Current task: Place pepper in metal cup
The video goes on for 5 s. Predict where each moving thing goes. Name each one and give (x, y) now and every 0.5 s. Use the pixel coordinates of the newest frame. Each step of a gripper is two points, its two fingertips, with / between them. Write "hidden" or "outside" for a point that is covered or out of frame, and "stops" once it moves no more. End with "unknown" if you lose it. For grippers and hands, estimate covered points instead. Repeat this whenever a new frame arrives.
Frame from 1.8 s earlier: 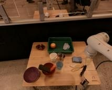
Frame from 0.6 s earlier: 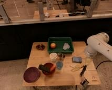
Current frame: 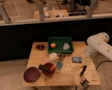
robot's right gripper: (86, 65)/(83, 52) (86, 65)/(83, 52) (86, 65)/(83, 52) (86, 65)/(83, 52) (86, 65)/(83, 52) (86, 65)/(83, 52) (76, 64)/(74, 52) (65, 66)/(64, 54) (65, 66)/(64, 54) (63, 67)/(63, 55) (64, 70)/(64, 58)

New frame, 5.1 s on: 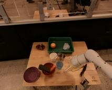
red chili pepper: (52, 69) (52, 69) (52, 69) (52, 69) (52, 69) (52, 69) (51, 68) (52, 68) (56, 67) (61, 63) (63, 59)
black rectangular bar: (44, 69) (44, 69) (44, 69) (44, 69) (44, 69) (44, 69) (44, 69) (44, 69) (44, 69) (46, 70) (46, 70)
robot's right gripper: (64, 70)/(64, 58) (66, 72)/(66, 59) (64, 72)/(65, 60) (59, 73)/(61, 60) (57, 72)/(58, 60) (55, 70)/(55, 61) (53, 68)/(54, 62) (54, 65)/(54, 63) (59, 64)/(59, 61) (64, 60)/(64, 58) (67, 57)/(68, 55)

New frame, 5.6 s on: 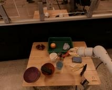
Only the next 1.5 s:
robot's right gripper: (69, 52)/(70, 50) (68, 52)/(70, 48) (66, 56)/(69, 47) (65, 57)/(68, 47)

